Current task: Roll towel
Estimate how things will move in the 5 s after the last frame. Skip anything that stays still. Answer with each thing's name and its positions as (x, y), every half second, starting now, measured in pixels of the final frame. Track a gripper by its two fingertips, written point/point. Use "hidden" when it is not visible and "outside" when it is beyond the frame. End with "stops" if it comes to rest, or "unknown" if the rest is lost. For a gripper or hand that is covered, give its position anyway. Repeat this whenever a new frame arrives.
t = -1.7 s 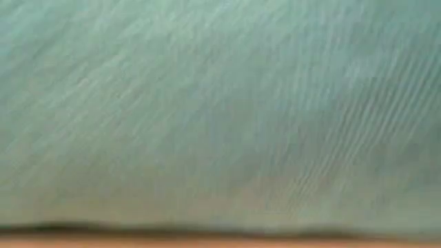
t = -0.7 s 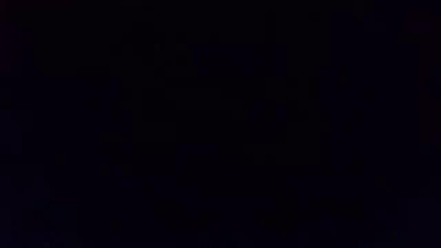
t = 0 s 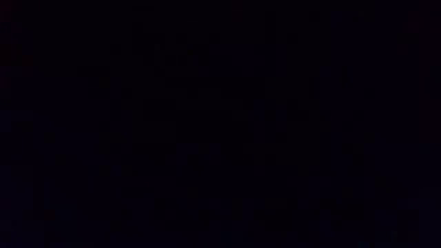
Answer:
teal towel: (220, 124) (220, 124) (220, 124) (220, 124) (220, 124) (220, 124) (220, 124) (221, 139) (222, 197) stops
robot's left gripper: outside outside outside outside (120, 116)/(125, 107) (157, 147)/(164, 143) (153, 158)/(159, 155) (151, 158)/(157, 157) (149, 143)/(154, 141) (170, 62)/(173, 56) (95, 31)/(78, 7)
robot's right gripper: outside outside outside outside (336, 113)/(339, 120) (279, 149)/(292, 153) (273, 164)/(287, 168) (279, 164)/(291, 167) (279, 152)/(289, 155) (273, 60)/(277, 71) outside

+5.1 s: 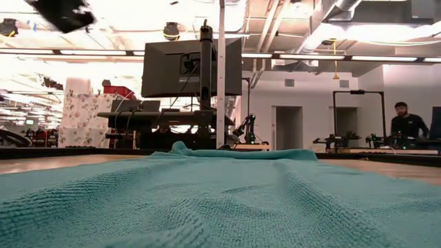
teal towel: (222, 197) (222, 197) (222, 197) (222, 197) (222, 197) (222, 197) (222, 197) (222, 197) (221, 151) (227, 108) (227, 99)
robot's left gripper: (58, 26)/outside outside outside outside outside outside outside outside outside outside outside
robot's right gripper: outside outside outside outside outside outside/(288, 162) outside outside stops

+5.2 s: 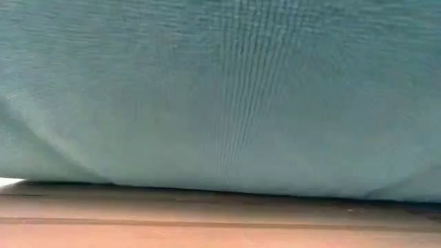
teal towel: (224, 99) (227, 117) (229, 136) (229, 152) (229, 152) (229, 154) (229, 155) (229, 158) (229, 161) stops
robot's left gripper: outside outside (120, 70)/(120, 70) (143, 104)/(143, 104) (148, 117)/(148, 117) (147, 118)/(147, 118) (148, 118)/(148, 118) (143, 115)/(145, 117) (168, 109)/(173, 107) (193, 147)/(199, 144) (193, 153)/(198, 151)
robot's right gripper: outside outside (340, 68)/(340, 68) (320, 113)/(320, 113) (312, 118)/(312, 118) (314, 130)/(314, 130) (312, 128)/(312, 128) (303, 121)/(306, 121) (300, 116)/(308, 117) (296, 116)/(304, 118) (293, 114)/(300, 117)

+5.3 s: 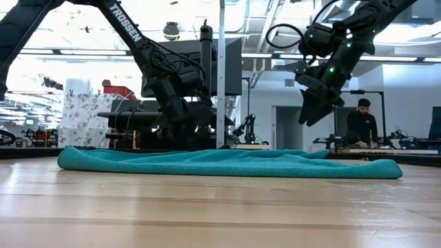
teal towel: (229, 163) (224, 163) (220, 163) (219, 163) (219, 164) (208, 164) (211, 163) stops
robot's left gripper: (195, 152)/(195, 152) (179, 135)/(179, 135) (160, 136)/(160, 136) (152, 133)/(154, 132) (149, 147)/(150, 145) (99, 168)/(101, 168) (133, 134)/(136, 132) (148, 159)/(152, 159) (142, 146)/(146, 146) (156, 128)/(159, 124) (141, 160)/(143, 156)
robot's right gripper: (300, 123)/(307, 125) (301, 125)/(308, 127) (300, 124)/(307, 126) (297, 122)/(304, 126) (286, 158)/(291, 160) (295, 164)/(299, 165) (271, 134)/(275, 137) (279, 162)/(283, 162) (276, 149)/(281, 151) (273, 148)/(279, 149) (278, 159)/(283, 159)

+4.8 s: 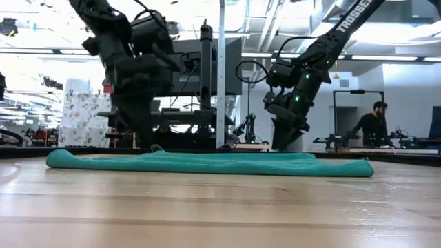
teal towel: (211, 163) (215, 164) (213, 165) (213, 165) (229, 167) (225, 168) (220, 168) (211, 169) (212, 169) (223, 170) (224, 170)
robot's left gripper: (150, 141)/(152, 137) (133, 168)/(134, 164) (158, 138)/(161, 135) (163, 155)/(166, 155) (163, 161)/(166, 160) (151, 131)/(153, 128) (132, 137)/(137, 133) (88, 171)/(95, 170) (82, 159)/(85, 159) (102, 157)/(102, 158) (120, 140)/(121, 140)
robot's right gripper: (273, 149)/(279, 151) (281, 154)/(287, 155) (290, 140)/(295, 147) (312, 155)/(324, 161) (352, 176)/(369, 182) (300, 124)/(309, 130) (272, 132)/(279, 133) (290, 162)/(294, 162) (314, 163)/(319, 164) (339, 168)/(343, 168) (352, 144)/(354, 148)

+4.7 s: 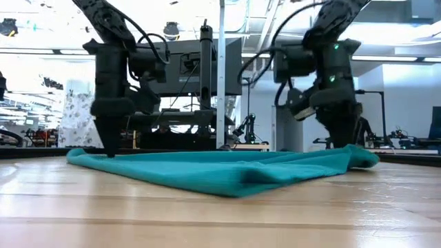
teal towel: (227, 170) (222, 170) (219, 170) (219, 174) (212, 184) (204, 188) (193, 187) (182, 185) (194, 182) (205, 179) (200, 180)
robot's left gripper: (112, 156)/(112, 156) (143, 115)/(146, 113) (175, 131)/(183, 125) (176, 180)/(188, 172) (146, 176)/(158, 165) (73, 113)/(76, 111) (43, 164)/(45, 162) (64, 163)/(66, 163) (98, 137)/(102, 134) (108, 132)/(113, 127) (73, 169)/(81, 165)
robot's right gripper: (345, 162)/(348, 164) (311, 111)/(314, 119) (243, 137)/(249, 142) (250, 150)/(256, 155) (262, 142)/(269, 147) (298, 131)/(303, 139) (373, 171)/(385, 172) (410, 180)/(435, 186) (344, 113)/(358, 131) (262, 146)/(271, 153) (270, 152)/(277, 158)

